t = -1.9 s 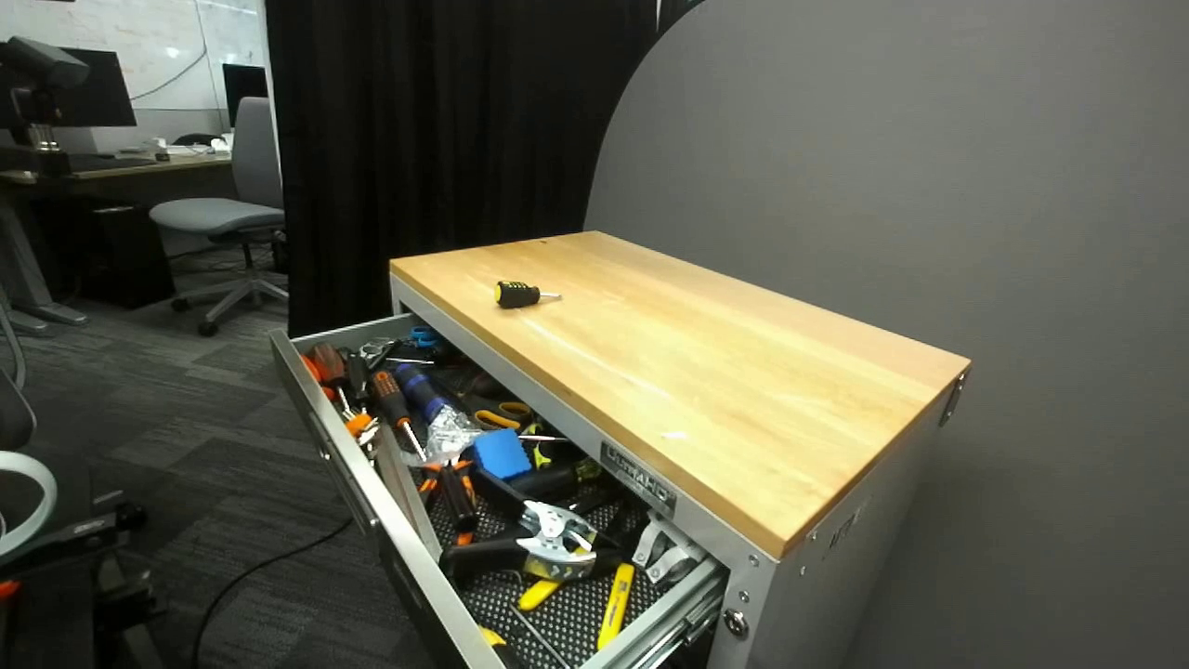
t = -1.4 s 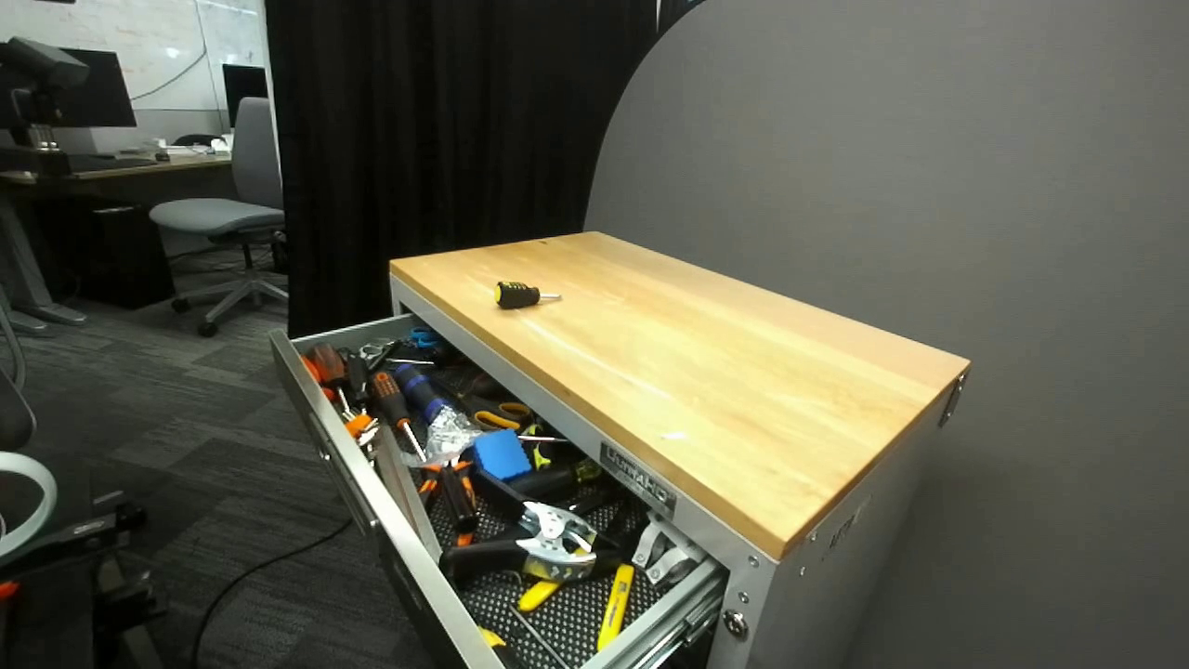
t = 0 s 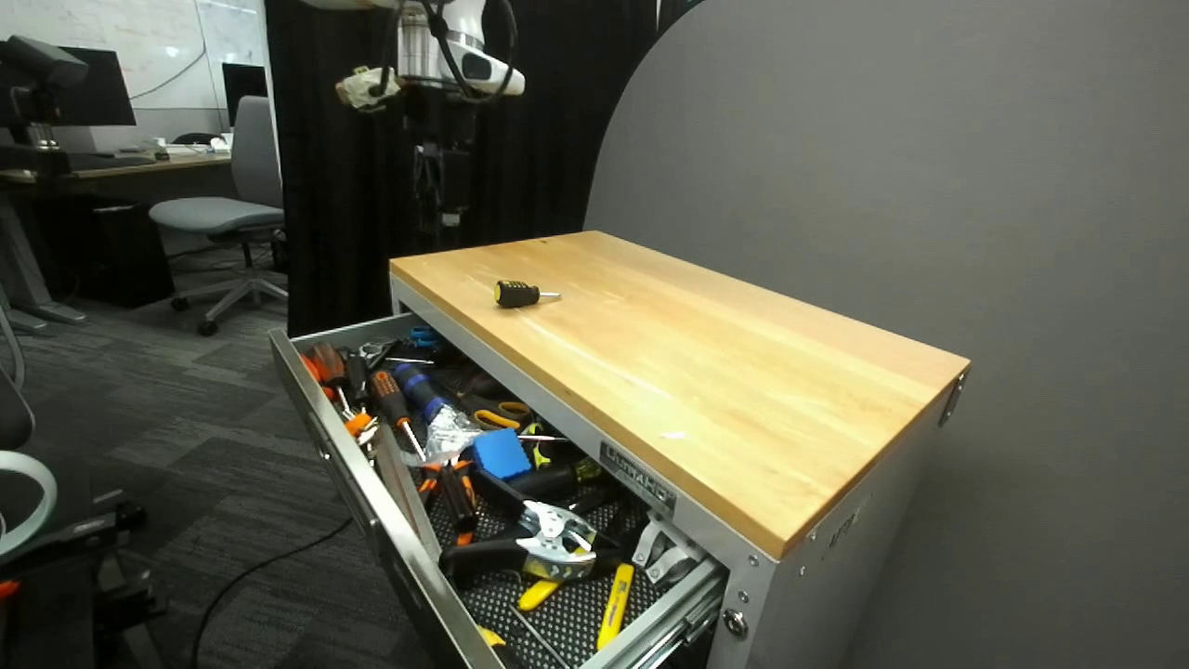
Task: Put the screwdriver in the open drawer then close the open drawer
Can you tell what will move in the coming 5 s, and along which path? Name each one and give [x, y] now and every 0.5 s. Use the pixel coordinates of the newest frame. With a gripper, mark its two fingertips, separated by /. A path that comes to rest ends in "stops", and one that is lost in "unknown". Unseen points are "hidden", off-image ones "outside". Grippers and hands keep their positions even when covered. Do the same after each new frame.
stubby black and yellow screwdriver: [524, 295] [524, 295] [524, 295] [521, 295] [505, 294] [490, 292] [439, 301] [397, 319] [385, 385] [385, 434] [385, 435]
gripper: [449, 246]/[431, 235] [492, 269]/[473, 257] [527, 270]/[507, 260] [525, 302]/[511, 294] [523, 307]/[515, 303] [496, 304]/[489, 299] [437, 306]/[431, 302] [379, 335]/[375, 330] [384, 337]/[381, 327] [359, 338]/[353, 321] [276, 395]/[274, 366]

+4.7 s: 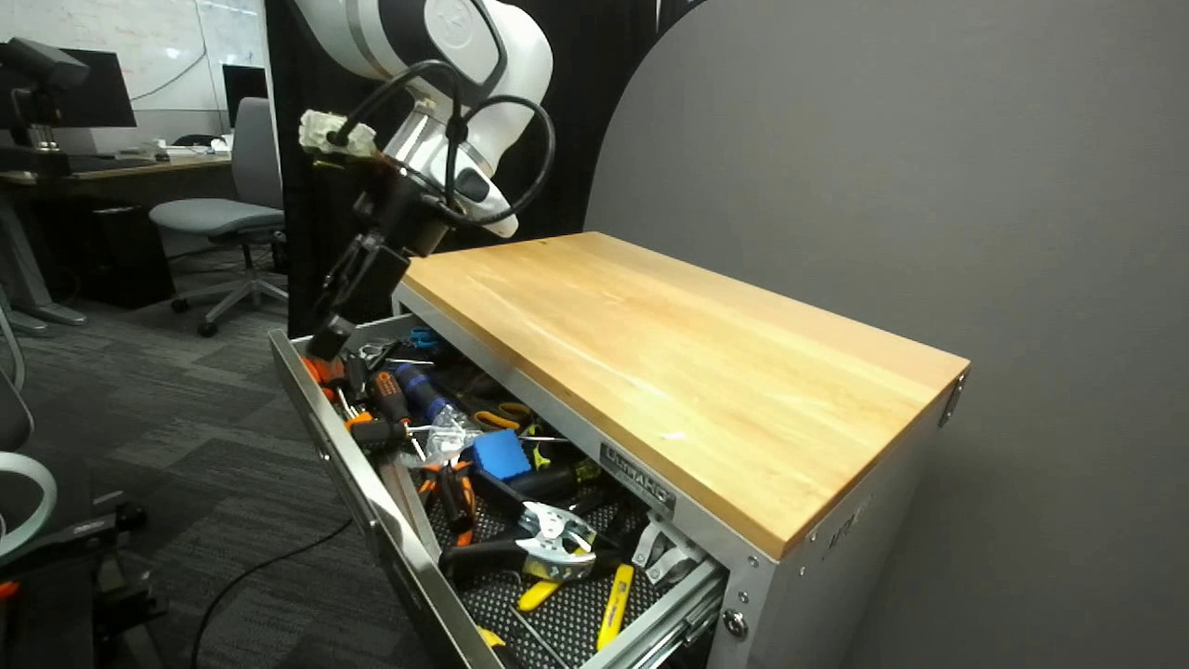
stubby black and yellow screwdriver: [385, 435] [385, 435] [386, 434] [388, 433] [414, 423] [431, 416] hidden hidden hidden hidden hidden
metal tool drawer with black front: [487, 498] [487, 498] [488, 497] [490, 496] [510, 490] [531, 484] [546, 480] [556, 479] stops
gripper: [322, 358]/[315, 336] [235, 429]/[236, 395] [226, 479]/[226, 452] [306, 460]/[306, 459] [341, 452]/[341, 452] [383, 435]/[383, 434] [417, 415]/[416, 415] [443, 400]/[443, 399] [452, 387]/[451, 387] [426, 362]/[409, 349] [359, 226]/[327, 217]

